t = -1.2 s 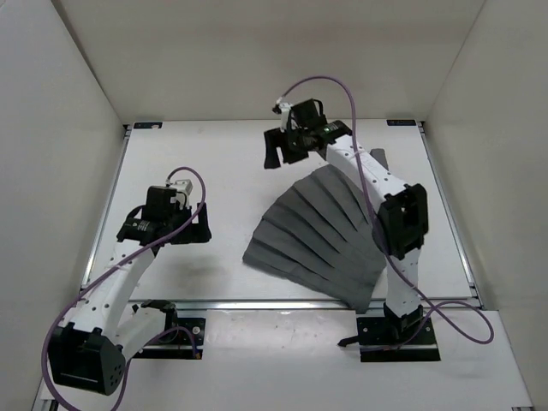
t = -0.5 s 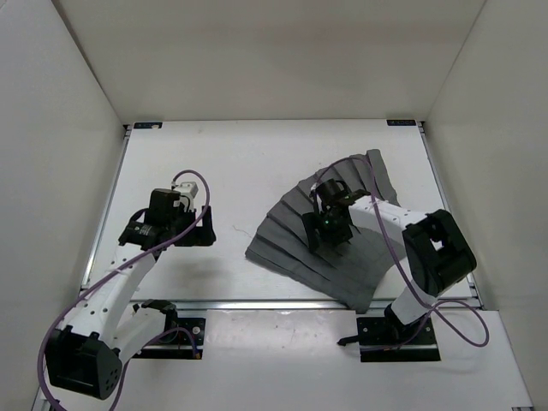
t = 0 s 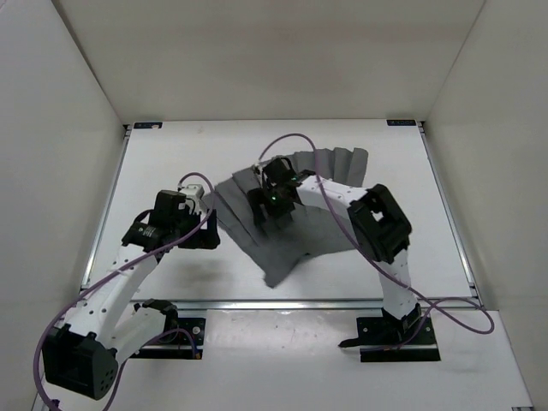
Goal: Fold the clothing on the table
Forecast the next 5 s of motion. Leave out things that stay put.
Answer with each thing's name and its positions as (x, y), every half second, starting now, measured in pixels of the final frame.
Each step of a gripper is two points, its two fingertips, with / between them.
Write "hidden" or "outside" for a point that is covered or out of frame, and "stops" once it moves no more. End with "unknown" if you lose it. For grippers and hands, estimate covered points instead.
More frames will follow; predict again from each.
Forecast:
gray pleated skirt: (288, 207) (267, 199) (267, 199) (269, 197) (273, 202) (278, 217) (286, 230) (294, 230) (295, 229) (295, 229) (290, 228)
left gripper: (219, 244)/(215, 210) (219, 247)/(209, 214) (220, 262)/(222, 243) (220, 262)/(228, 257) (221, 257)/(223, 254) (214, 259)/(216, 256) (223, 239)/(226, 235) (219, 209)/(232, 200) (215, 236)/(231, 227) (219, 248)/(228, 242) (223, 252)/(225, 248)
right gripper: (259, 224)/(279, 219) (278, 204)/(295, 204) (317, 227)/(334, 230) (319, 243)/(329, 245) (319, 244)/(322, 246) (327, 253)/(329, 255) (338, 242)/(340, 245) (346, 217)/(359, 225) (349, 233)/(367, 243) (349, 251)/(359, 257) (333, 259)/(336, 261)

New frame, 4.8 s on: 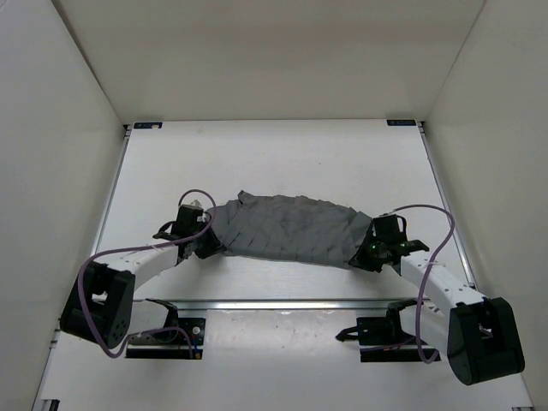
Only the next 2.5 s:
gray pleated skirt: (295, 229) (282, 226) (269, 222) (256, 219) (251, 218) (249, 218)
left gripper: (223, 252)/(225, 248) (223, 251)/(225, 248) (224, 251)/(226, 247) (224, 250)/(226, 247) (219, 241)/(197, 221) (222, 233)/(193, 207)
right gripper: (348, 262)/(352, 265) (309, 254)/(312, 256) (270, 247)/(273, 248) (230, 239)/(234, 239) (219, 236)/(233, 236) (270, 208)/(292, 223)

